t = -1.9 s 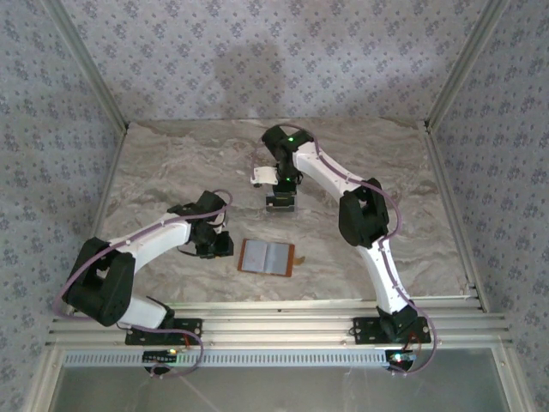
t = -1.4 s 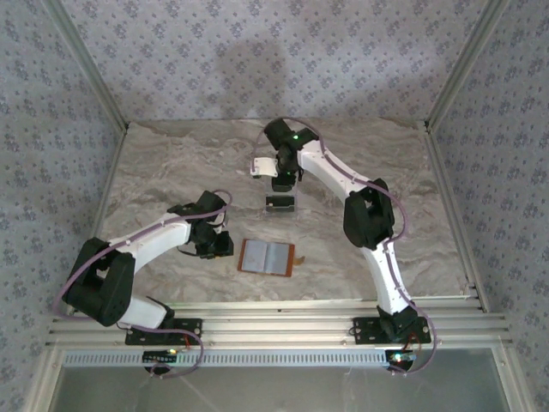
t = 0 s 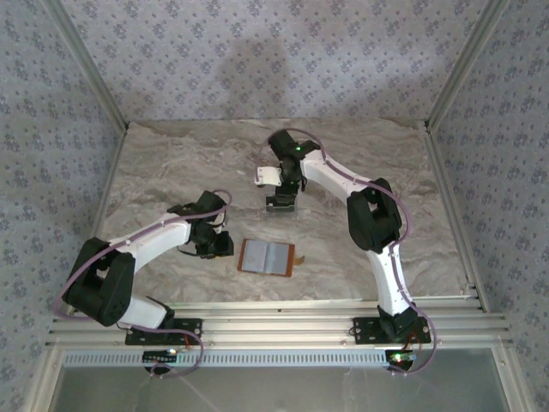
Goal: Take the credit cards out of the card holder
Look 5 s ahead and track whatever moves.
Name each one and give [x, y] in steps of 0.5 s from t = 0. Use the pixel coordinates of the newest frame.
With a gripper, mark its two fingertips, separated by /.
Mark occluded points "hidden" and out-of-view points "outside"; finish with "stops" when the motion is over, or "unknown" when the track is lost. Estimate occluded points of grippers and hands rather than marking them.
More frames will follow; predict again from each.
robot's left gripper: [224, 255]/[230, 254] [224, 255]/[230, 254] [224, 255]/[230, 254] [224, 255]/[230, 254] [225, 255]/[230, 254] [227, 260]/[233, 259] [234, 265]/[239, 264] [236, 258]/[242, 257] [215, 247]/[220, 244] stops
robot's right gripper: [282, 197]/[282, 183] [280, 191]/[281, 176] [279, 186]/[280, 171] [277, 178]/[279, 163] [274, 175]/[275, 159] [272, 184]/[273, 169] [269, 178]/[275, 162] [264, 203]/[274, 196] [255, 247]/[268, 244] [252, 251]/[266, 249] [256, 253]/[261, 252]

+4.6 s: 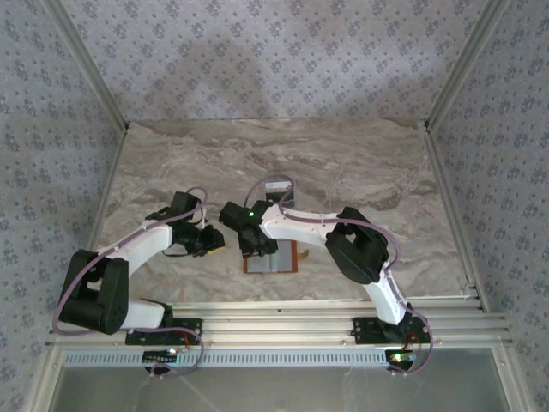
robot's left gripper: [218, 248]/[223, 246] [219, 248]/[224, 245] [234, 251]/[238, 250] [242, 259]/[245, 258] [243, 259]/[246, 257] [243, 259]/[246, 257] [241, 259]/[244, 258] [239, 260]/[243, 259] [252, 256]/[256, 256] [269, 262]/[273, 261] [265, 257]/[269, 256]
robot's right gripper: [252, 252]/[266, 250] [258, 253]/[261, 252] [252, 252]/[255, 252] [254, 256]/[259, 256] [274, 256]/[282, 255] [288, 253]/[297, 252] [257, 250]/[266, 250] [293, 259]/[302, 260] [302, 261]/[310, 262] [301, 262]/[309, 263] [293, 256]/[301, 257]

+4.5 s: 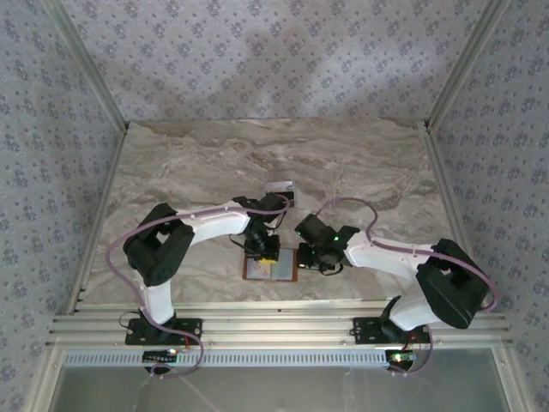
robot's left gripper: [269, 261]/[273, 261] [265, 256]/[269, 256] [250, 258]/[254, 257] [250, 258]/[254, 257] [248, 257]/[252, 257] [247, 253]/[251, 252] [251, 260]/[255, 260] [251, 260]/[254, 260] [249, 259]/[252, 259] stops
robot's right gripper: [301, 262]/[309, 263] [293, 256]/[300, 257] [272, 251]/[279, 252] [268, 259]/[275, 260] [275, 259]/[282, 260] [273, 253]/[280, 254] [270, 255]/[277, 256] [271, 257]/[277, 257] [269, 256]/[273, 257] stops

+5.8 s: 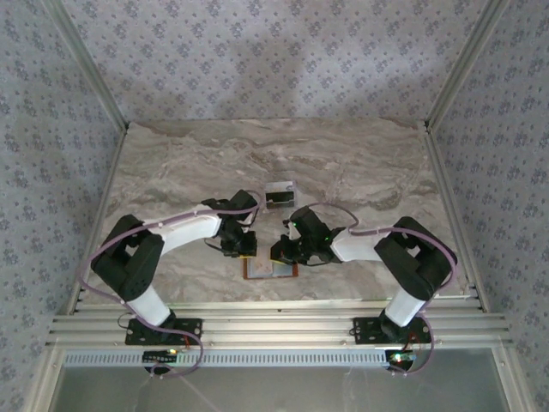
pale pink credit card: [263, 261] [263, 261] [262, 261] [266, 260] [265, 260] [264, 260] [265, 261] [266, 261] [267, 261] [273, 259] [281, 257]

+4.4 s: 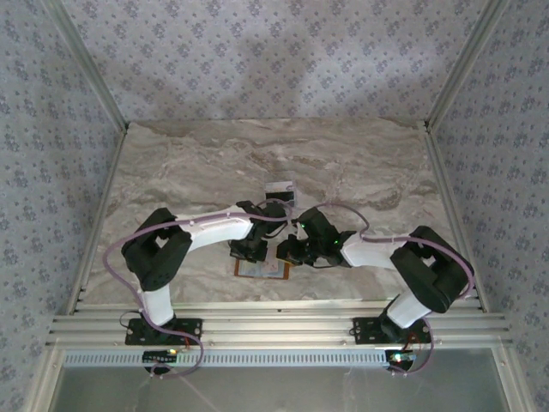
pale pink credit card: [271, 260] [279, 257] [288, 250] [299, 232] hidden hidden [286, 186] [286, 189] [286, 191] [284, 186] [282, 183]
robot's left gripper: [245, 259]/[247, 260] [245, 259]/[248, 260] [241, 255]/[246, 255] [228, 256]/[234, 255] [235, 259]/[240, 258] stops
robot's right gripper: [276, 255]/[278, 256] [273, 256]/[274, 256] [289, 247]/[289, 247] [296, 219]/[296, 219] [295, 192]/[295, 192] [284, 183]/[284, 183] [282, 183]/[282, 183] [285, 190]/[285, 190] [283, 191]/[283, 191] [284, 183]/[284, 182] [283, 178]/[283, 178]

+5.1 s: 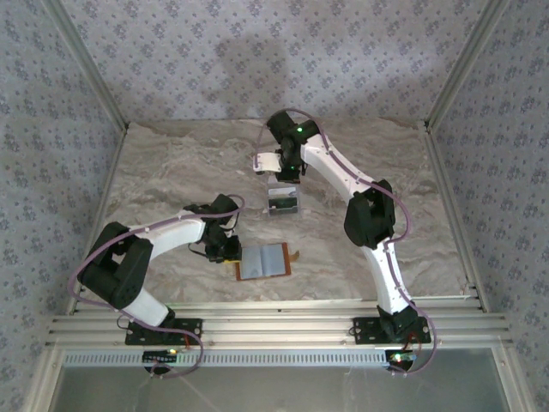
robot's left gripper: [233, 261]/[238, 260] [233, 261]/[238, 260] [233, 261]/[238, 260] [233, 261]/[238, 260] [232, 261]/[237, 260] [232, 261]/[237, 260] [230, 253]/[235, 252] [212, 237]/[222, 234] [199, 232]/[210, 226] [187, 233]/[201, 225] [191, 237]/[205, 229]
robot's right gripper: [282, 178]/[282, 178] [281, 176]/[281, 176] [282, 187]/[282, 187] [284, 183]/[284, 173] [285, 177]/[285, 167] [285, 178]/[286, 168] [280, 168]/[283, 157] [254, 219]/[259, 214] [247, 248]/[258, 244] [244, 259]/[258, 255] [249, 261]/[254, 260]

